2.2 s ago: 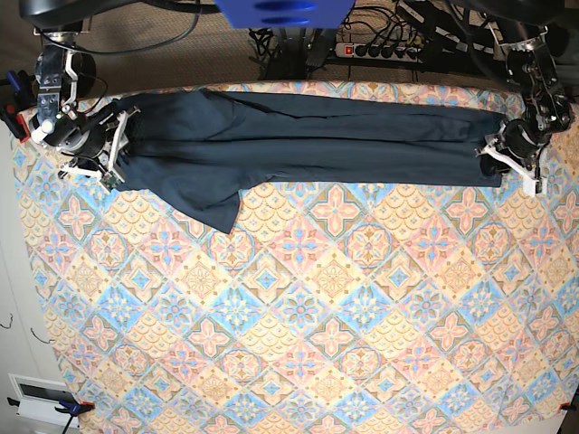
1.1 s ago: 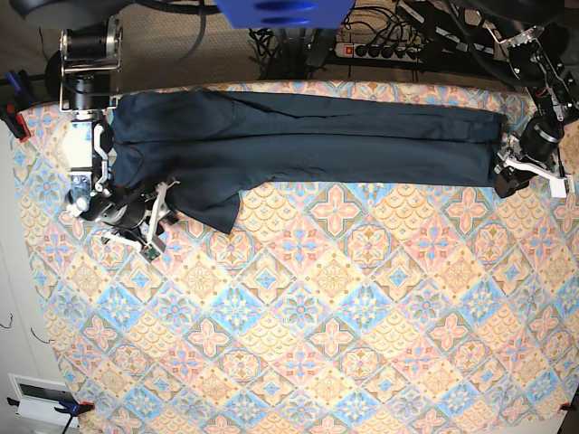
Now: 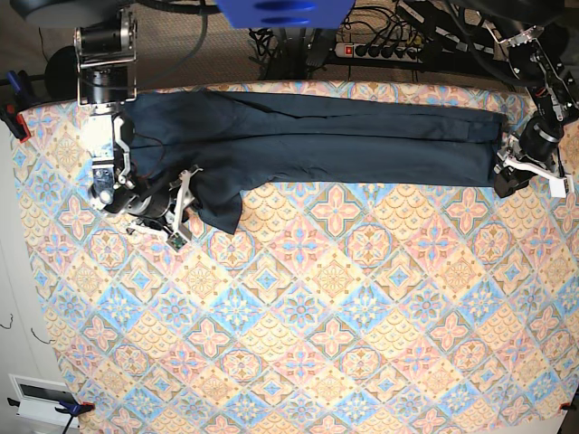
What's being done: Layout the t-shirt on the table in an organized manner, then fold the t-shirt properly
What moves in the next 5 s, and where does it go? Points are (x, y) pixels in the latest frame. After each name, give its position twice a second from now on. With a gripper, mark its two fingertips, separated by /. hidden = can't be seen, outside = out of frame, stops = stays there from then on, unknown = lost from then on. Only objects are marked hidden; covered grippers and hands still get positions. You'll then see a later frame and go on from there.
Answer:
robot's right gripper: (194, 198)/(182, 207) (198, 192)/(186, 200) (201, 188)/(201, 188) (192, 173)/(192, 173) (185, 130)/(185, 130) (180, 121)/(179, 122) (172, 129)/(163, 137) (157, 205)/(148, 212) (232, 160)/(228, 165) (232, 137)/(229, 143) (193, 158)/(189, 162)

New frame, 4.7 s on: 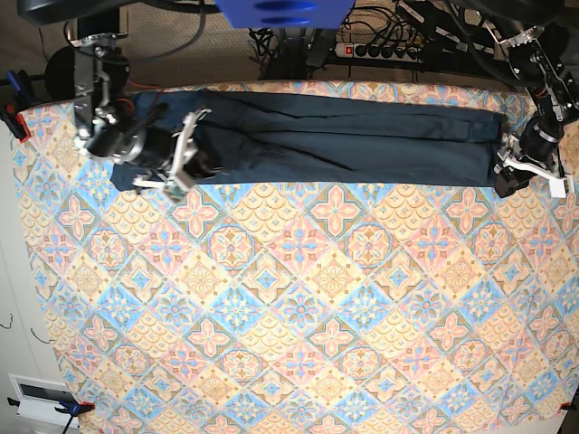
dark blue t-shirt: (297, 141) (297, 141) (290, 143) (283, 146) (283, 146) (288, 147) (299, 150) (311, 154) (314, 155) (307, 154) (305, 153)
robot's left gripper: (509, 181)/(496, 187) (509, 182)/(496, 188) (509, 181)/(496, 187) (496, 159)/(482, 163) (496, 148)/(468, 153) (471, 146)/(444, 151) (462, 156)/(459, 157) (527, 173)/(525, 174) (453, 167)/(451, 167) (411, 164)/(409, 164) (414, 162)/(393, 164)
robot's right gripper: (215, 156)/(211, 161) (194, 132)/(190, 136) (148, 151)/(144, 154) (155, 166)/(150, 169) (156, 166)/(151, 169) (156, 166)/(151, 169) (156, 165)/(151, 169) (146, 173)/(141, 176) (146, 173)/(141, 176) (139, 176)/(134, 179) (139, 176)/(134, 179)

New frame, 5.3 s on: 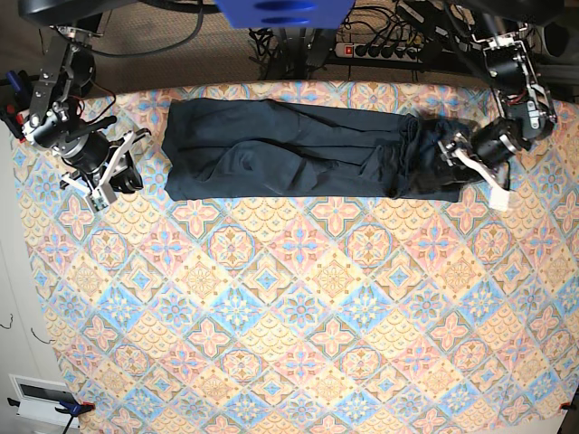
dark blue t-shirt: (307, 153) (303, 152) (306, 152) (306, 152) (303, 153) (303, 153) (303, 153) (303, 153) (301, 154) (276, 162) (254, 171)
robot's left gripper: (440, 181)/(419, 181) (423, 156)/(406, 152) (401, 158)/(390, 153) (431, 147)/(419, 141) (420, 157)/(409, 154) (417, 158)/(406, 155) (417, 158)/(406, 155) (417, 159)/(406, 156) (417, 158)/(406, 155) (435, 172)/(424, 169) (450, 174)/(439, 173)
robot's right gripper: (139, 176)/(134, 179) (140, 175)/(134, 178) (140, 175)/(134, 178) (140, 175)/(135, 178) (141, 154)/(127, 161) (176, 129)/(158, 135) (187, 147)/(165, 153) (196, 138)/(175, 144) (205, 131)/(194, 135) (159, 160)/(157, 161) (129, 166)/(128, 167)

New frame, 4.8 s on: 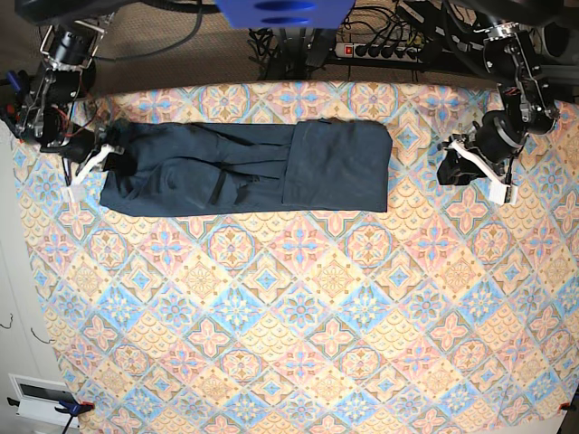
dark blue t-shirt: (247, 168) (266, 175) (293, 176) (308, 175) (321, 175) (333, 175) stops
robot's left gripper: (450, 174)/(439, 173) (449, 169)/(438, 168) (449, 164)/(438, 163) (440, 163)/(430, 162) (438, 163)/(428, 162) (438, 162)/(428, 161) (438, 161)/(427, 161) (403, 153)/(393, 150) (367, 151)/(357, 144) (401, 164)/(374, 152) (400, 155)/(377, 150)
robot's right gripper: (135, 161)/(134, 161) (152, 180)/(150, 181) (270, 174)/(268, 176) (309, 178)/(308, 180) (334, 155)/(333, 158) (358, 170)/(352, 188) (326, 192)/(317, 211) (315, 188)/(311, 194) (313, 189)/(309, 195) (310, 189)/(306, 195) (308, 190)/(305, 196)

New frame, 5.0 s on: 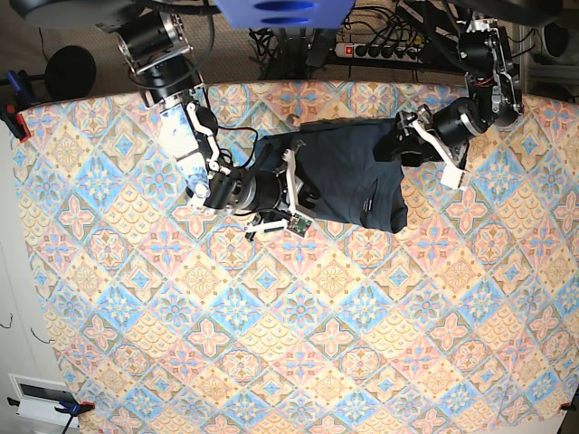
dark blue t-shirt: (334, 173) (330, 171) (343, 160) (344, 163) (341, 164) (341, 164) (331, 173) (287, 192) (294, 193) (294, 193) (261, 200)
robot's left gripper: (400, 155)/(377, 150) (370, 143)/(369, 142) (396, 130)/(395, 130) (409, 143)/(401, 142) (411, 123)/(401, 120) (388, 112)/(387, 111) (390, 160)/(390, 160) (334, 216)/(333, 216) (389, 242)/(389, 242) (422, 196)/(422, 196) (421, 194)/(420, 194)
robot's right gripper: (308, 190)/(305, 196) (304, 190)/(300, 196) (305, 189)/(301, 195) (304, 187)/(300, 193) (275, 225)/(273, 227) (259, 215)/(257, 217) (251, 215)/(250, 218) (222, 195)/(220, 198) (260, 174)/(258, 176) (329, 177)/(328, 180) (303, 189)/(302, 191)

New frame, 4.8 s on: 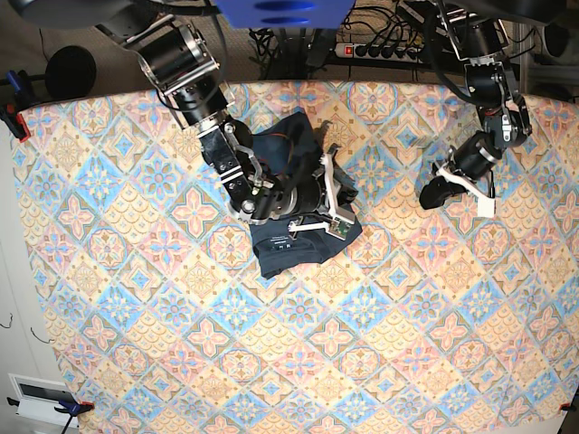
dark blue t-shirt: (294, 193) (223, 207) (170, 215) (160, 215) stops
robot's left gripper: (422, 200)/(421, 200) (421, 194)/(420, 194) (422, 198)/(422, 198) (423, 199)/(422, 199) (423, 197)/(423, 197) (430, 197)/(430, 197) (465, 139)/(464, 139) (501, 72)/(500, 72) (456, 7)/(455, 7) outside (355, 20)/(354, 20)
robot's right gripper: (340, 184)/(339, 186) (251, 208)/(249, 209) (197, 216)/(196, 218) (201, 210)/(199, 212) (183, 166)/(181, 168) (176, 182)/(174, 183) (151, 124)/(149, 125) (124, 44)/(122, 45) outside (184, 3)/(182, 3) (199, 12)/(197, 12)

